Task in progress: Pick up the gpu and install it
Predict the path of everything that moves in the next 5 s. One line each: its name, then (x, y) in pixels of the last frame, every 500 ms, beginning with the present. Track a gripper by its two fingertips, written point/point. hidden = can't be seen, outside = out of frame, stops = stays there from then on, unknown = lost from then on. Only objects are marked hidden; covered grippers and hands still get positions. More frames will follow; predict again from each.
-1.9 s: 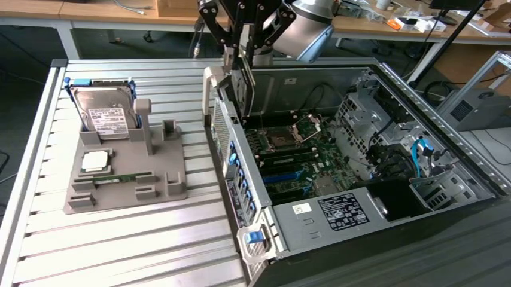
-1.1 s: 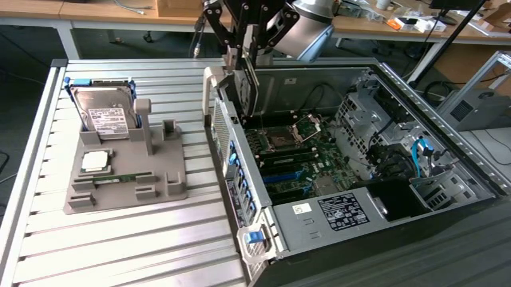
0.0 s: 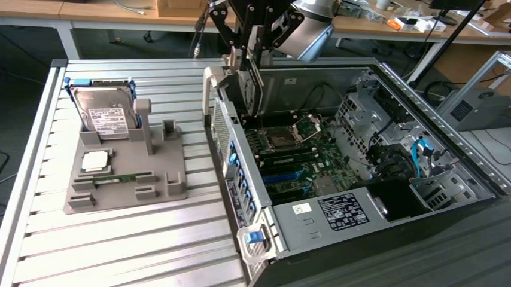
graphics card: (250, 82) (252, 83) (254, 83) (256, 84) (257, 85) (259, 85) (261, 86) (262, 86) (264, 87) stops
black two-finger gripper: (243, 69)/(255, 68) (245, 70)/(257, 68) (247, 70)/(259, 69) (249, 70)/(261, 69) (250, 71)/(263, 69) (252, 72)/(265, 70) (253, 72)/(266, 70) (255, 73)/(268, 71) (257, 73)/(269, 72) stops

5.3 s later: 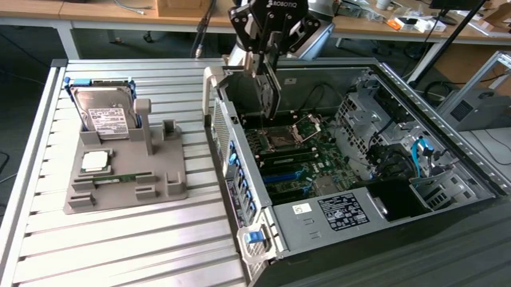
graphics card: (267, 88) (269, 89) (270, 90) (271, 91) (273, 91) (274, 92) (275, 92) (276, 93) (278, 94) stops
black two-finger gripper: (259, 75)/(272, 73) (261, 76)/(273, 74) (262, 76)/(275, 75) (263, 77)/(276, 76) (265, 78)/(277, 77) (266, 79)/(279, 77) (267, 80)/(280, 78) (268, 80)/(281, 79) (270, 81)/(282, 80) stops

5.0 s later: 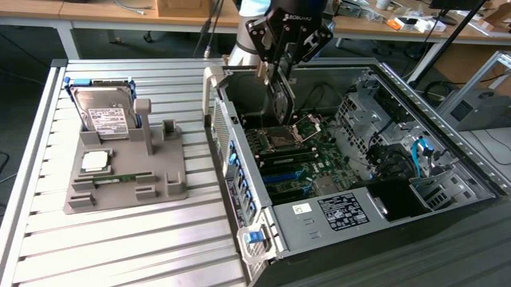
graphics card: (280, 96) (281, 97) (282, 98) (284, 98) (285, 99) (286, 100) (287, 101) (288, 102) stops
black two-finger gripper: (273, 83)/(285, 81) (274, 84)/(286, 82) (275, 85)/(287, 83) (276, 86)/(288, 85) (277, 87)/(289, 86) (278, 88)/(290, 87) (279, 89)/(291, 88) (280, 90)/(292, 89) (281, 91)/(292, 90) stops

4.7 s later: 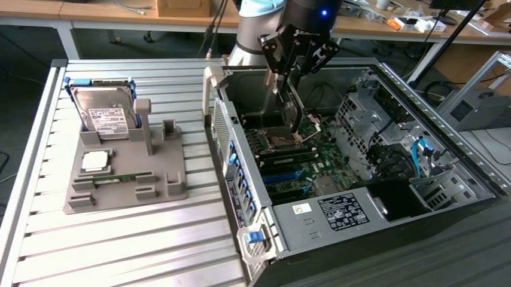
graphics card: (290, 104) (290, 105) (292, 106) (293, 107) (294, 108) (295, 110) (296, 111) (296, 111) stops
black two-finger gripper: (282, 92)/(294, 91) (283, 94)/(295, 92) (284, 95)/(296, 93) (285, 96)/(297, 94) (287, 97)/(299, 96) (288, 98)/(300, 97) (288, 99)/(300, 98) (289, 100)/(301, 99) (290, 101)/(302, 100) stops

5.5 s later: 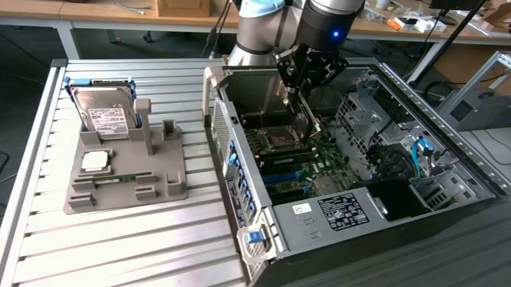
graphics card: (300, 116) (301, 117) (302, 118) (302, 119) (303, 120) (304, 121) (304, 122) (305, 123) (306, 124) stops
black two-finger gripper: (293, 105)/(304, 104) (294, 106)/(305, 105) (294, 108)/(306, 106) (295, 109)/(306, 107) (296, 110)/(307, 108) (296, 111)/(308, 109) (297, 112)/(308, 110) (298, 113)/(309, 111) (299, 114)/(310, 112) stops

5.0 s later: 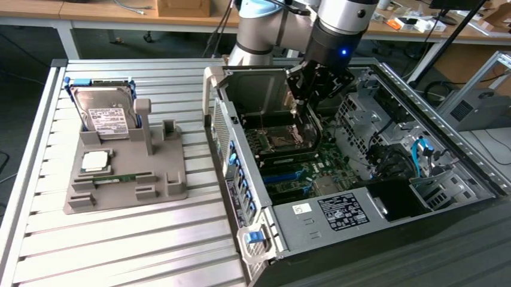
graphics card: (309, 125) (311, 126) (313, 127) (315, 128) (316, 128) (316, 129) stops
black two-finger gripper: (302, 116)/(313, 114) (303, 116)/(315, 115) (306, 117)/(317, 115) (308, 118)/(319, 116) (309, 119)/(320, 117) stops

